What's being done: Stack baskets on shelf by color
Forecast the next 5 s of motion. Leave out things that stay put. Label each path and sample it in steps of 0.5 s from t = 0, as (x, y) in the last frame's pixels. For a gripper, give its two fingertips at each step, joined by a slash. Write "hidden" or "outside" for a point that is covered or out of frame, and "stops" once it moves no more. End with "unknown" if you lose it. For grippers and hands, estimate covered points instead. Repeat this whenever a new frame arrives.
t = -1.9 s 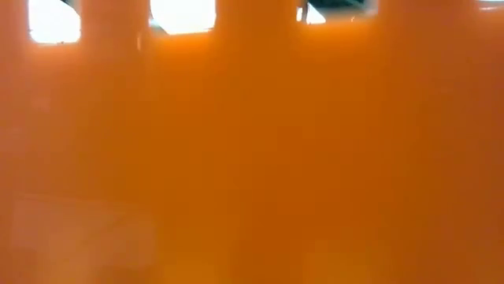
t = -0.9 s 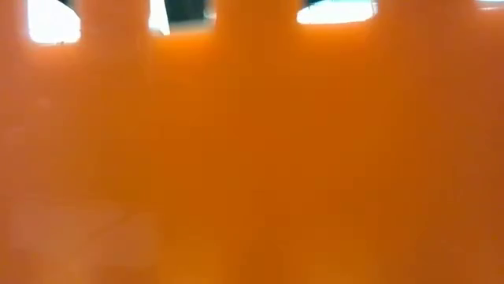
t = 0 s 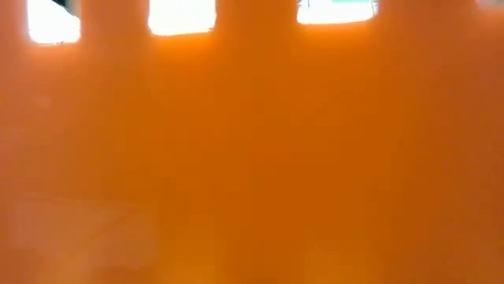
robot's left gripper: (162, 53)/(164, 51) (162, 53)/(164, 51) (161, 44)/(162, 40) (164, 40)/(164, 36) (161, 36)/(160, 31) (168, 26)/(169, 21) (163, 42)/(163, 39) (160, 45)/(161, 42) (161, 48)/(162, 45) (165, 42)/(166, 38) (164, 42)/(165, 38)
robot's right gripper: (252, 41)/(252, 41) (240, 24)/(240, 24) (331, 152)/(331, 152) (295, 131)/(293, 130) (272, 115)/(277, 112) (243, 89)/(247, 96) (198, 134)/(204, 136) (215, 157)/(216, 158) outside outside (254, 34)/(254, 34)

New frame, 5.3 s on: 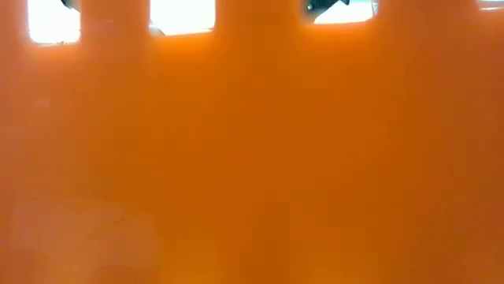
orange slotted basket: (252, 103) (252, 103) (252, 103) (252, 103) (252, 103) (252, 101) (249, 93) (229, 71) (206, 46) (203, 68) (203, 87)
robot's left gripper: (164, 42)/(165, 38) (164, 42)/(165, 38) (164, 42)/(165, 38) (162, 46)/(163, 43) (163, 44)/(164, 40) (166, 38)/(167, 34) (166, 39)/(167, 34) (157, 32)/(160, 31) (120, 39)/(125, 37) (123, 42)/(128, 41) (123, 45)/(129, 44)
robot's right gripper: (258, 51)/(258, 51) (258, 70)/(258, 70) (260, 72)/(261, 72) (246, 7)/(244, 13) outside outside/(435, 37) (473, 61)/(459, 61) outside (214, 29)/(214, 29) (210, 65)/(210, 65) (214, 71)/(215, 70)

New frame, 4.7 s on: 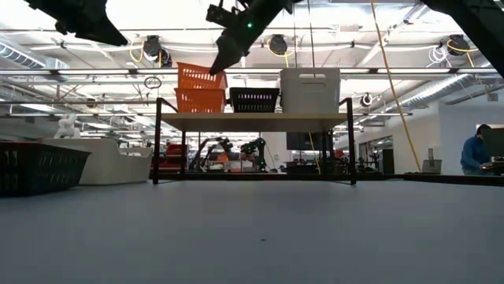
orange slotted basket: (202, 77) (203, 92) (202, 98) stops
black slotted basket: (36, 169) (36, 169) (36, 169) (36, 169) (36, 169) (39, 163) (57, 113) (157, 36) (234, 30) (250, 65) (250, 90)
robot's right gripper: (213, 69)/(213, 69) (212, 72)/(213, 70) (156, 15)/(157, 17) (47, 32)/(62, 34) outside/(10, 95) (6, 136)/(25, 134) (61, 142)/(61, 142) outside (259, 28)/(259, 28) (271, 59)/(271, 59) (269, 77)/(268, 76)

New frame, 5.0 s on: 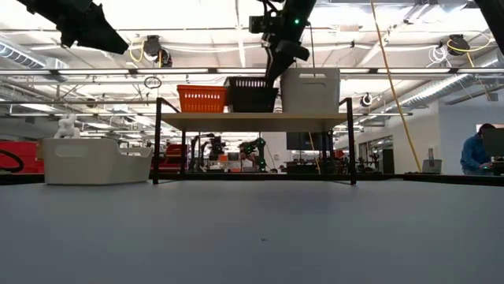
orange slotted basket: hidden hidden hidden hidden hidden hidden hidden hidden hidden (31, 143) (179, 72)
robot's left gripper: (126, 52)/(129, 49) (126, 52)/(129, 48) (126, 52)/(130, 48) (133, 61)/(136, 58) (132, 62)/(135, 59) stops
robot's right gripper: (269, 77)/(268, 76) (266, 62)/(265, 62) outside outside outside outside outside outside outside (61, 137)/(61, 137) (264, 10)/(264, 11)

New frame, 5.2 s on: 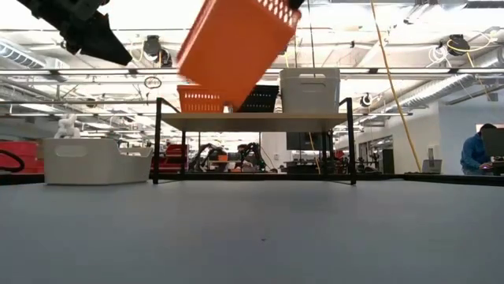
orange slotted basket: (238, 43) (220, 2) (205, 68) (207, 74) (210, 82) (208, 84) (208, 85) (208, 85) (211, 86) (214, 84) (217, 80)
robot's right gripper: (292, 4)/(292, 4) outside (230, 54)/(230, 54) (233, 59)/(234, 58) (215, 56)/(217, 51) (211, 43)/(213, 38) (217, 63)/(210, 53) (218, 70)/(208, 61) (222, 72)/(218, 69) (213, 46)/(212, 44) (218, 28)/(218, 28)

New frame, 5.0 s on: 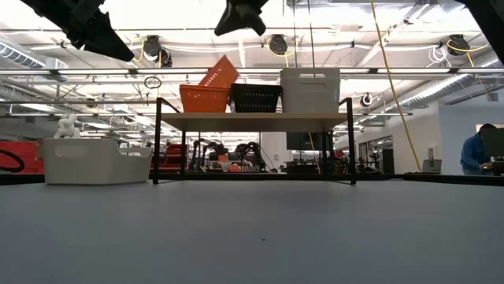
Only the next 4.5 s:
orange slotted basket: (217, 80) (217, 80) (218, 82) (213, 83) (206, 76) (202, 66) (202, 56) (206, 66) (205, 75) (199, 81)
robot's right gripper: (218, 28)/(218, 28) (230, 48)/(228, 41) (224, 62)/(218, 51) (236, 72)/(230, 64) (233, 68)/(233, 68) (211, 36)/(212, 36) (204, 36)/(205, 37) (207, 43)/(208, 43) (202, 38)/(206, 41) (194, 44)/(201, 47)

